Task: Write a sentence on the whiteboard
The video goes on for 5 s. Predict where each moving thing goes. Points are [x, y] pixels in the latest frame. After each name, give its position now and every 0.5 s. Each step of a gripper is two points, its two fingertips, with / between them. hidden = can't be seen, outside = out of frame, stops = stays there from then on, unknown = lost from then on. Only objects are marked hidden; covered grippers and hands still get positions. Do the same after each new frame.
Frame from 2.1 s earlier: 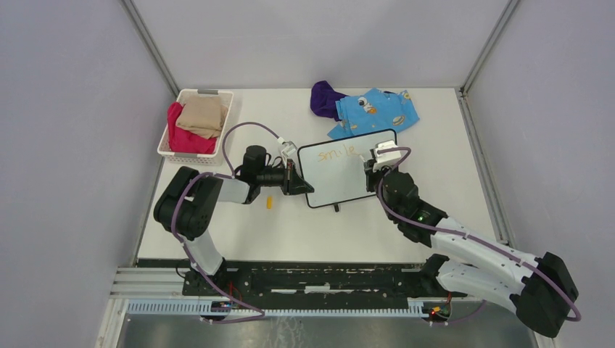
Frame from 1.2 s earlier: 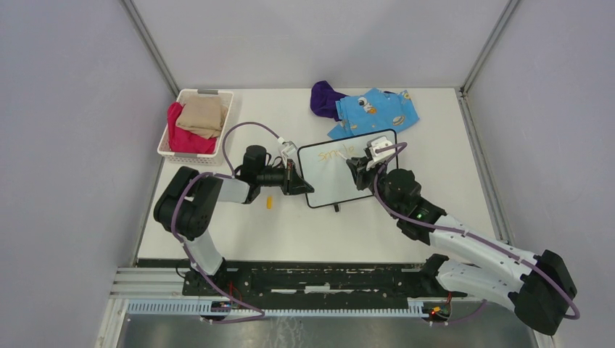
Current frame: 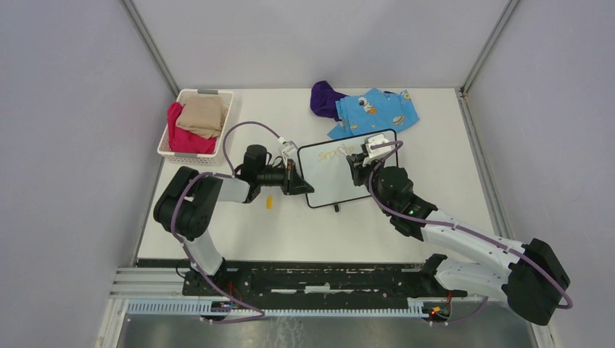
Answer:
white marker with orange tip: [348, 155] [359, 158] [374, 162] [372, 163] [370, 161] [369, 162] [367, 163] [356, 179] [343, 197] [334, 195] [332, 196]
robot's right gripper: [350, 155]/[352, 154] [354, 152]/[356, 151] [376, 164]/[378, 163] [374, 164]/[376, 163] [372, 161]/[374, 160] [372, 162]/[375, 161] [368, 166]/[371, 165] [352, 175]/[355, 173] [344, 198]/[346, 196] [332, 196]/[334, 195] [333, 195]/[335, 194]

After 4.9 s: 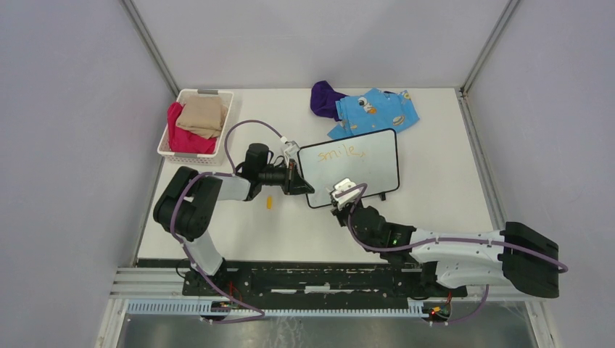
robot's right gripper: [333, 195]/[335, 194] [333, 192]/[336, 191] [332, 191]/[334, 190] [329, 193]/[332, 192] [335, 195]/[337, 194] [335, 200]/[337, 198] [331, 200]/[333, 199] [338, 186]/[341, 185] [339, 184]/[341, 183] [341, 194]/[343, 193] [346, 196]/[348, 195]

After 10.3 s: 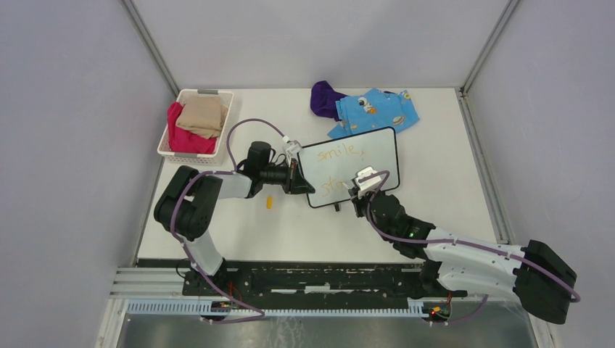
white marker with orange tip: [350, 189] [352, 193] [352, 190] [352, 188] [354, 190] [357, 189] [357, 184] [359, 189] [356, 196] [355, 197] [370, 179]
robot's right gripper: [351, 189]/[353, 187] [353, 193]/[355, 192] [354, 190]/[356, 188] [353, 187]/[355, 186] [355, 189]/[357, 188] [359, 189]/[361, 188] [358, 182]/[360, 181] [360, 187]/[362, 186] [357, 196]/[359, 195] [353, 200]/[356, 198] [373, 178]/[376, 177]

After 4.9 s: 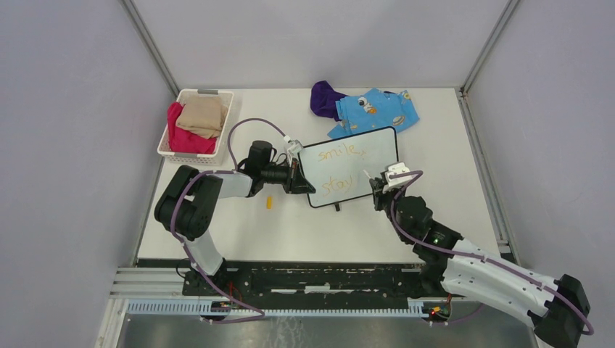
robot's right gripper: [372, 179]/[374, 178] [371, 178]/[374, 177] [368, 177]/[371, 176] [369, 178]/[371, 177] [370, 186]/[373, 185] [371, 193]/[374, 192] [373, 183]/[376, 182] [373, 183]/[376, 182] [368, 184]/[371, 183] [376, 186]/[379, 186] [377, 183]/[380, 182]

